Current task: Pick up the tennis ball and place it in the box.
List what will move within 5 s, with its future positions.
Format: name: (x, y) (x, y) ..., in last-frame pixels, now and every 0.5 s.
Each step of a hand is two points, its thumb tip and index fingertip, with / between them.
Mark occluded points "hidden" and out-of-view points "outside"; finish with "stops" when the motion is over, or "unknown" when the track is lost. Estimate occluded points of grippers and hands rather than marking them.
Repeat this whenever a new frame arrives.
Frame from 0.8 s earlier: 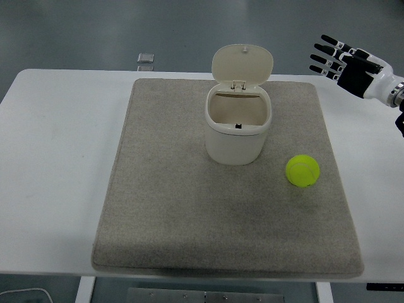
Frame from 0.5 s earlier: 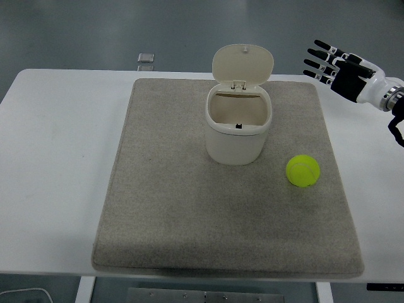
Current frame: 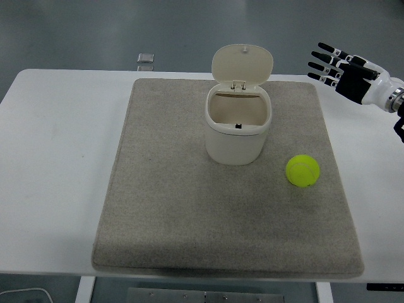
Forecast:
yellow-green tennis ball: (302, 170) (302, 170) (302, 170) (302, 170) (302, 170) (302, 170) (302, 170) (302, 170) (302, 169) (300, 159) (297, 111)
black and white robot hand: (340, 66)/(319, 45) (337, 70)/(329, 51) (336, 85)/(329, 57) (338, 106)/(325, 69) (326, 144)/(306, 104) (312, 170)/(290, 131) (309, 182)/(287, 143) (308, 189)/(286, 150) (306, 186)/(285, 155) (303, 175)/(284, 146) (299, 130)/(279, 97)

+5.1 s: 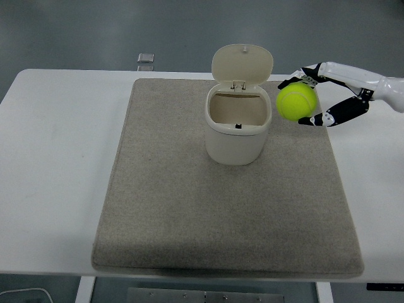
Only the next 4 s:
yellow-green tennis ball: (296, 102) (265, 93) (251, 98) (252, 104) (242, 123) stops
black and white robot hand: (299, 121)/(278, 87) (267, 111)/(248, 78) (253, 116)/(235, 83) (256, 119)/(238, 84) (265, 118)/(247, 76) (296, 104)/(288, 69) (325, 91)/(318, 61) (341, 81)/(325, 55) (337, 77)/(322, 55)

